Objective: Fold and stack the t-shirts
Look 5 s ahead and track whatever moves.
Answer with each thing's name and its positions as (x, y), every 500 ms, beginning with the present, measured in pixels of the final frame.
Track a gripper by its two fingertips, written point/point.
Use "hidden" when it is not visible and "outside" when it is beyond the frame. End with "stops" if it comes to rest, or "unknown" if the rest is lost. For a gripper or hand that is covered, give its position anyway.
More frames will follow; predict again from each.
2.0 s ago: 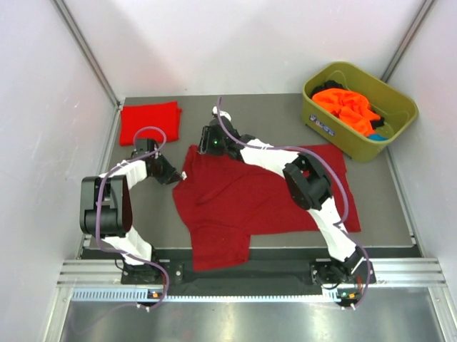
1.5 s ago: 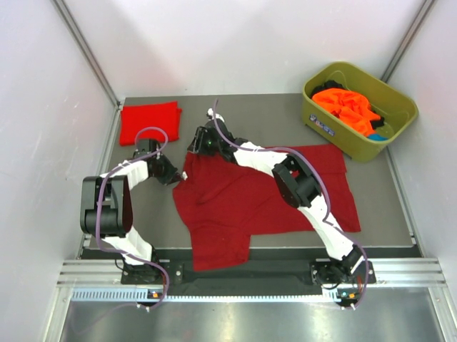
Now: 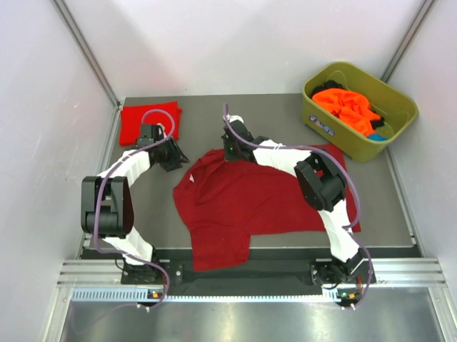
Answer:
robot's left gripper: (183, 165)/(189, 161) (193, 175)/(199, 172) (193, 148)/(199, 145) (205, 160)/(210, 158) (206, 161)/(210, 160) (205, 163)/(209, 162) (206, 164)/(210, 163) (207, 165)/(210, 164) (205, 164)/(205, 164) (185, 154)/(185, 154) (175, 152)/(175, 152)
robot's right gripper: (225, 156)/(225, 156) (229, 160)/(229, 160) (229, 161)/(229, 161) (230, 159)/(230, 159) (230, 159)/(230, 159) (228, 159)/(228, 159) (227, 158)/(227, 158) (224, 155)/(224, 155) (222, 153)/(222, 153) (207, 147)/(207, 147) (196, 140)/(196, 140)

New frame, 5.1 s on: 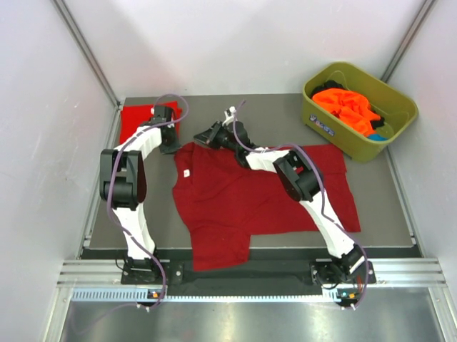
robot's left gripper: (175, 153)/(175, 153) (170, 145)/(178, 141) (193, 152)/(200, 148) (189, 151)/(194, 149) (187, 148)/(187, 148) (177, 154)/(182, 152) (187, 194)/(194, 190) (192, 195)/(198, 191) (195, 194)/(197, 193) (200, 167)/(200, 167) (205, 160)/(205, 160)
robot's right gripper: (193, 137)/(193, 137) (197, 143)/(200, 145) (253, 148)/(259, 149) (282, 165)/(287, 167) (291, 163)/(294, 165) (278, 163)/(283, 165) (259, 170)/(264, 171) (254, 172)/(260, 173) (250, 172)/(257, 173) (228, 174)/(237, 171) (218, 191)/(226, 186)

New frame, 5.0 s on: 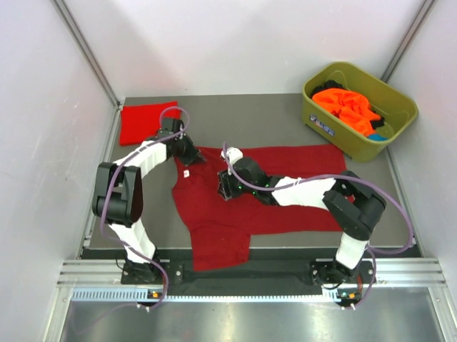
robot's left gripper: (205, 160)/(205, 160) (205, 146)/(205, 146) (205, 140)/(205, 140) (204, 140)/(204, 140) (204, 139)/(204, 139) (205, 139)/(205, 139) (201, 143)/(201, 143) (192, 155)/(192, 155) (187, 177)/(187, 177) (182, 178)/(182, 178) (175, 188)/(180, 185)
robot's right gripper: (218, 191)/(226, 186) (214, 182)/(222, 178) (214, 174)/(223, 170) (224, 170)/(225, 169) (215, 174)/(220, 172) (217, 174)/(222, 172) (222, 169)/(222, 169) (222, 178)/(222, 178) (227, 190)/(227, 190) (224, 190)/(224, 190) (227, 202)/(232, 196)

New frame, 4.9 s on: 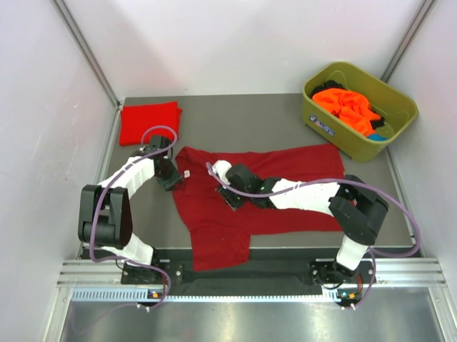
robot's left gripper: (177, 188)/(181, 185) (189, 166)/(196, 162) (196, 150)/(198, 149) (190, 145)/(190, 145) (175, 145)/(183, 141) (174, 181)/(184, 176) (177, 188)/(177, 188) (166, 184)/(170, 181) (182, 148)/(189, 143) (185, 152)/(192, 146) (178, 176)/(186, 170)
robot's right gripper: (226, 201)/(230, 197) (243, 178)/(251, 176) (267, 155)/(274, 155) (288, 154)/(294, 157) (302, 144)/(311, 148) (336, 167)/(344, 173) (339, 166)/(347, 172) (334, 169)/(342, 175) (327, 166)/(334, 172) (240, 171)/(247, 170) (229, 183)/(238, 184)

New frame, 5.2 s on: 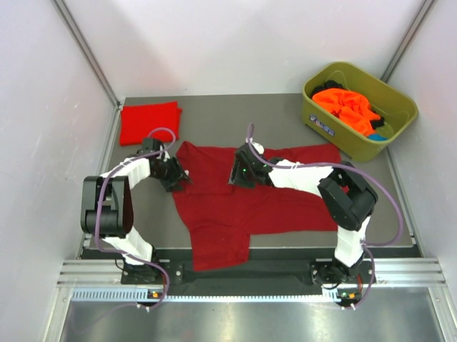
robot's left gripper: (184, 188)/(192, 182) (191, 189)/(192, 188) (190, 185)/(190, 185) (192, 195)/(192, 195) (181, 184)/(190, 179) (179, 157)/(189, 153) (180, 153)/(181, 153) (178, 153)/(180, 152) (172, 153)/(179, 150) (154, 143)/(166, 137) (144, 164)/(152, 154)
robot's right gripper: (229, 182)/(237, 185) (230, 186)/(234, 187) (231, 184)/(231, 184) (234, 187)/(234, 187) (234, 188)/(239, 189) (268, 166)/(275, 167) (299, 155)/(303, 157) (314, 157)/(316, 160) (313, 156)/(317, 160) (276, 156)/(287, 155) (220, 243)/(224, 225)

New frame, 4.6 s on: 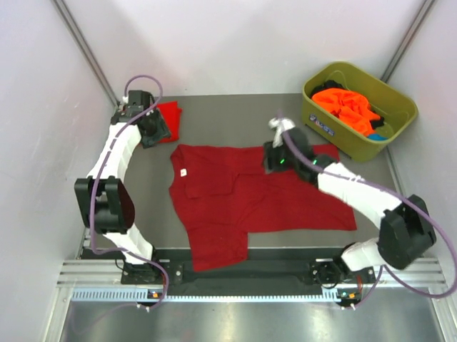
dark red t-shirt: (253, 196) (253, 196) (253, 196) (254, 196) (256, 191) (257, 189) (257, 189) (258, 189) stops
robot's left gripper: (156, 145)/(168, 139) (144, 166)/(152, 155) (150, 168)/(156, 157) (148, 166)/(154, 157) (162, 170)/(169, 162) (189, 186)/(197, 183) (194, 198)/(201, 196) (193, 199)/(200, 197) (195, 197)/(201, 195) (204, 197)/(211, 196) (203, 202)/(209, 201)
robot's right gripper: (262, 164)/(273, 161) (218, 252)/(221, 233) (211, 267)/(210, 249) (207, 254)/(207, 254) (217, 204)/(217, 204) (232, 196)/(236, 192) (221, 228)/(226, 219) (231, 228)/(231, 228) (256, 220)/(256, 220) (252, 228)/(258, 225) (242, 202)/(249, 203)

